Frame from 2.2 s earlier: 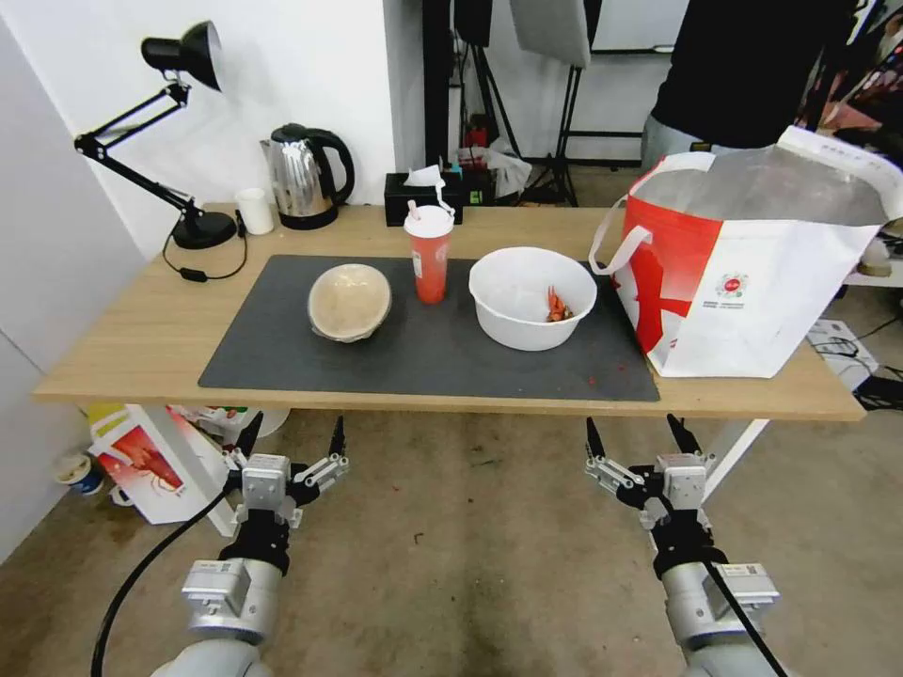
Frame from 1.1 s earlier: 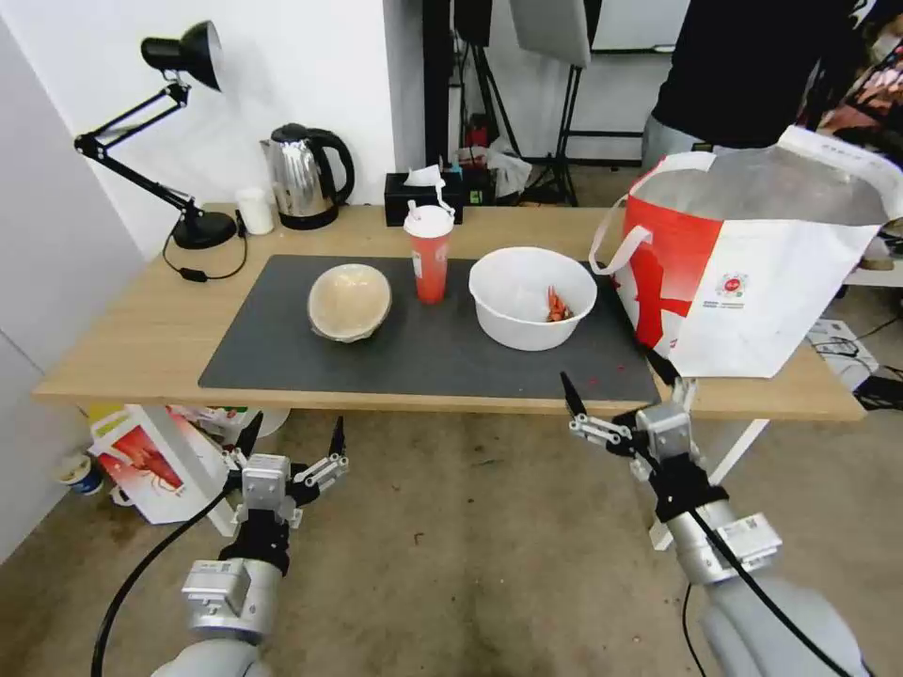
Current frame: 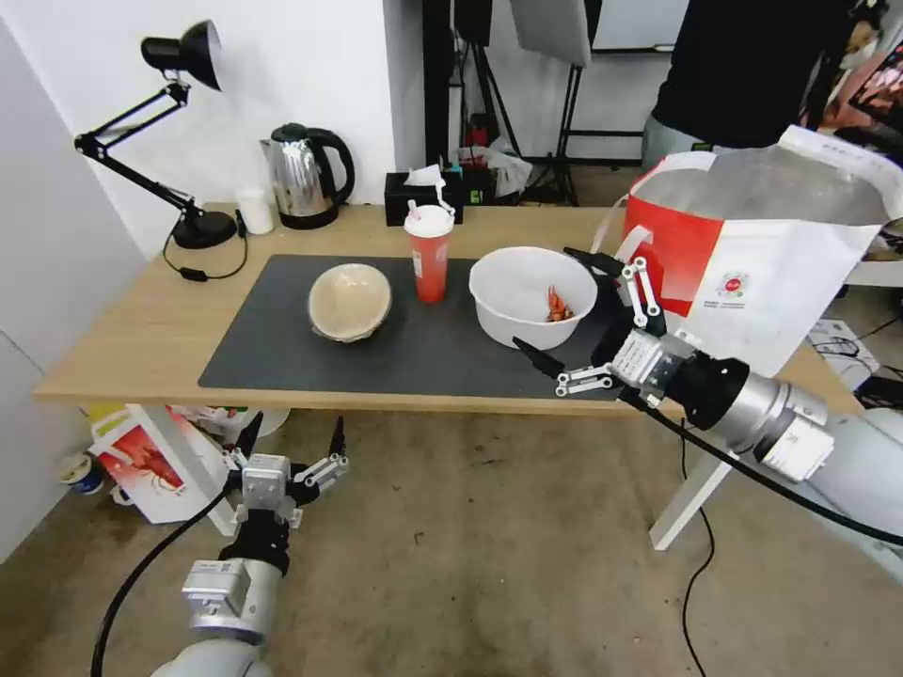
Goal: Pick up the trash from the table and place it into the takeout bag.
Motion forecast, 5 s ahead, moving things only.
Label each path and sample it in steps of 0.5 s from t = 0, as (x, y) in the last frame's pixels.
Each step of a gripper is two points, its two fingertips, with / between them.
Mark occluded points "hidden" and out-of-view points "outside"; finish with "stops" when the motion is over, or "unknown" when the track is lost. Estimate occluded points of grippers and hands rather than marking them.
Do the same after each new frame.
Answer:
robot's right gripper: (559, 256)/(515, 344) (560, 276)/(553, 367) (569, 278)/(566, 367) (565, 279)/(556, 371) (575, 282)/(559, 365) (528, 228)/(522, 301) (504, 240)/(511, 309) (515, 257)/(529, 321) (511, 272)/(520, 330) (522, 265)/(509, 317) (535, 274)/(502, 315)

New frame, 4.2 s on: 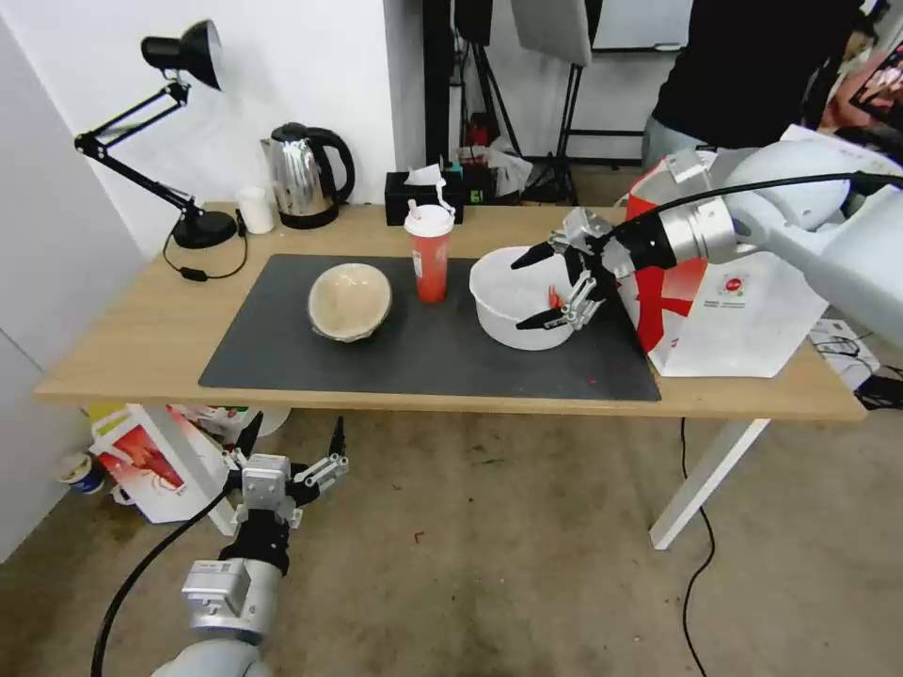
robot's right gripper: (513, 269)/(518, 326) (530, 264)/(504, 309) (528, 275)/(494, 316) (512, 278)/(481, 322) (513, 297)/(483, 339) (516, 302)/(489, 342) (521, 297)/(496, 336) (526, 297)/(503, 335) (529, 302)/(507, 339) (527, 306)/(506, 343) (523, 314)/(504, 344)

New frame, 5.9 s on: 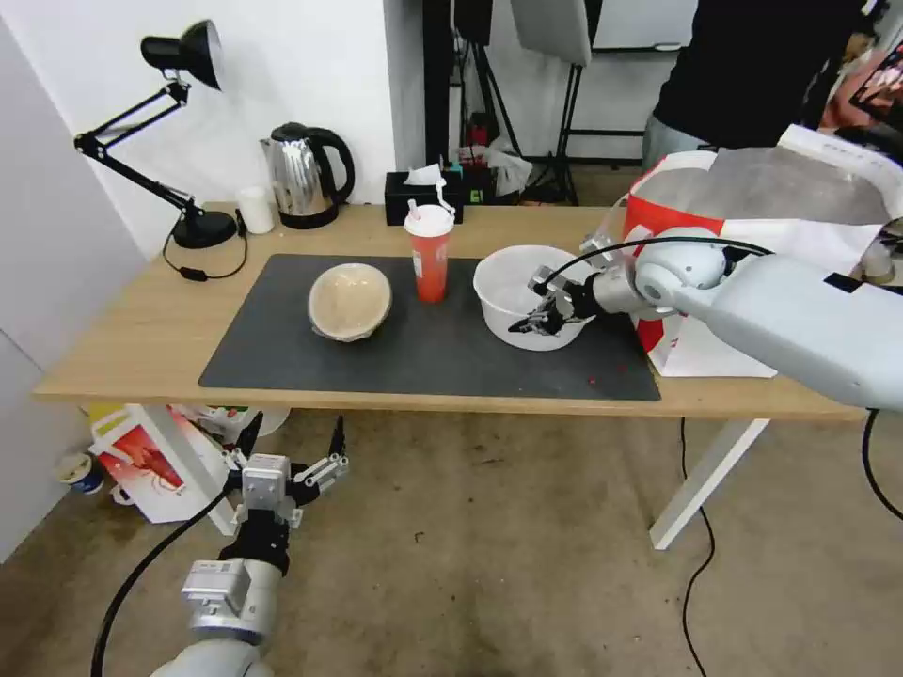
white plastic bowl: (535, 296) (532, 299) (529, 271) (544, 226) (547, 183) (560, 134) (606, 109) (658, 98) (700, 118) (742, 137) (760, 161)
robot's right gripper: (512, 329)/(512, 329) (503, 322)/(503, 323) (499, 287)/(499, 287) (507, 267)/(507, 267) (509, 221)/(509, 221) (519, 148)/(519, 148) (562, 127)/(562, 127) (626, 103)/(626, 103) (682, 110)/(682, 111) (715, 144)/(715, 144) (728, 175)/(728, 176)

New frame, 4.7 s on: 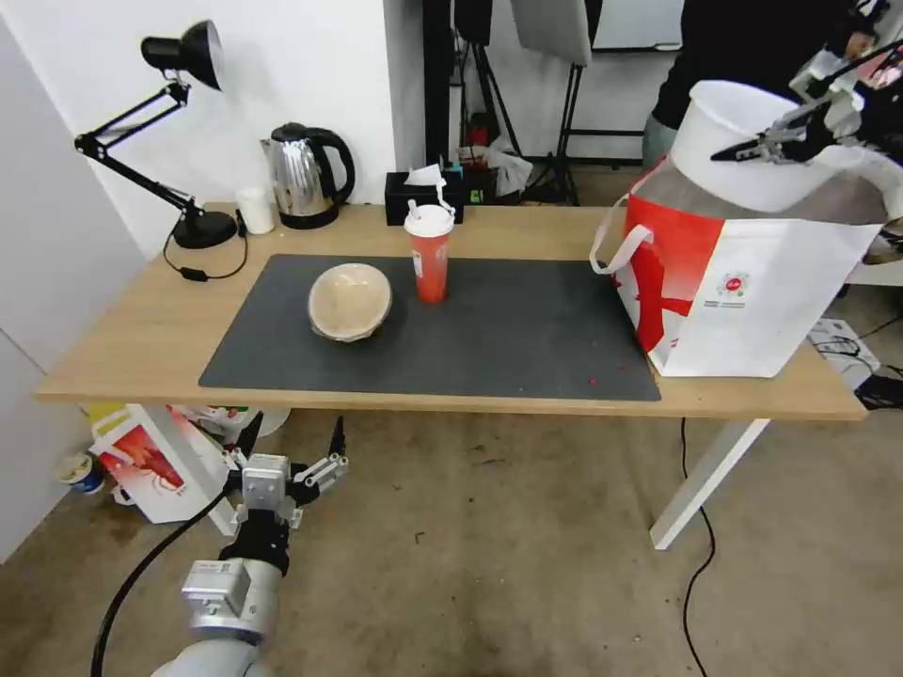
white plastic bowl: (759, 145) (761, 172) (762, 193) hidden hidden hidden hidden hidden hidden hidden hidden
robot's right gripper: (718, 158)/(718, 159) (733, 185)/(732, 185) (722, 201)/(717, 208) (727, 174)/(707, 202) (735, 152)/(705, 192) (756, 30)/(696, 61) (721, 46)/(632, 61) (749, 79)/(652, 78) (762, 178)/(665, 171) (758, 233)/(654, 231) (777, 311)/(672, 298)

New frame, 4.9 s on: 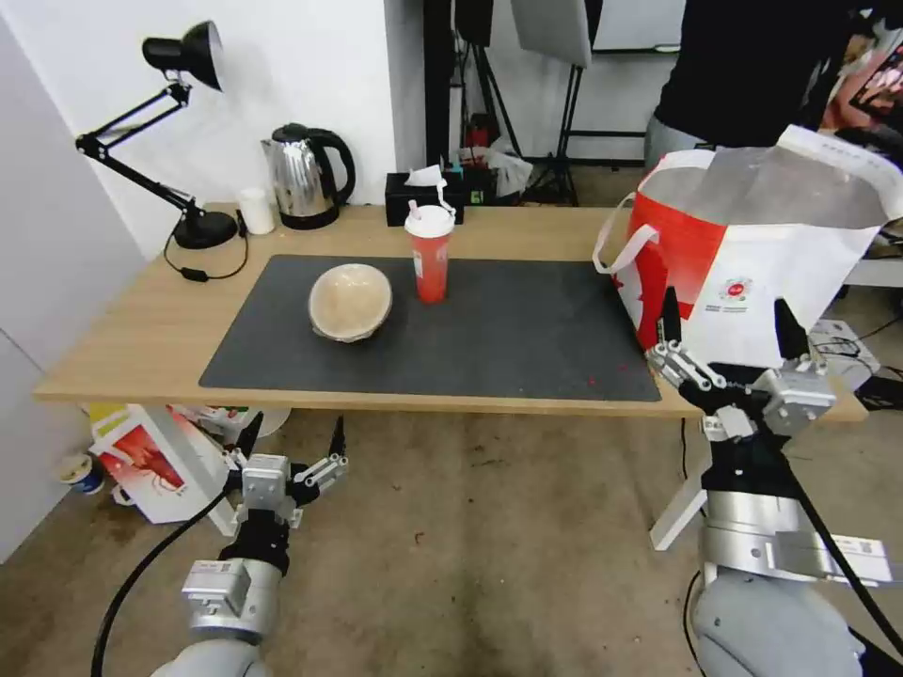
robot's right gripper: (775, 295)/(669, 285) (756, 367)/(657, 352) (737, 398)/(643, 385) (730, 408)/(636, 397) (721, 418)/(627, 412) (718, 421)/(625, 417) (717, 420)/(623, 417) (715, 422)/(621, 421) (714, 424)/(621, 423) (703, 366)/(608, 375) (624, 274)/(538, 304)

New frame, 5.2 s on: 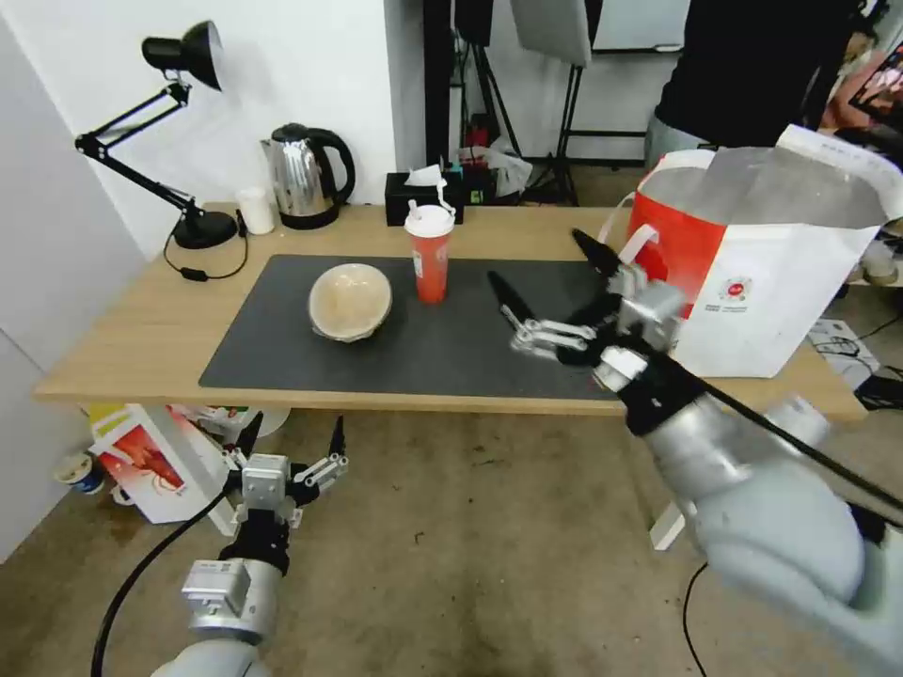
robot's right gripper: (571, 233)/(492, 273) (505, 226)/(443, 262) (489, 230)/(432, 260) (479, 242)/(425, 268) (484, 250)/(431, 275) (497, 231)/(443, 252) (478, 228)/(427, 246) (463, 233)/(414, 248) stops

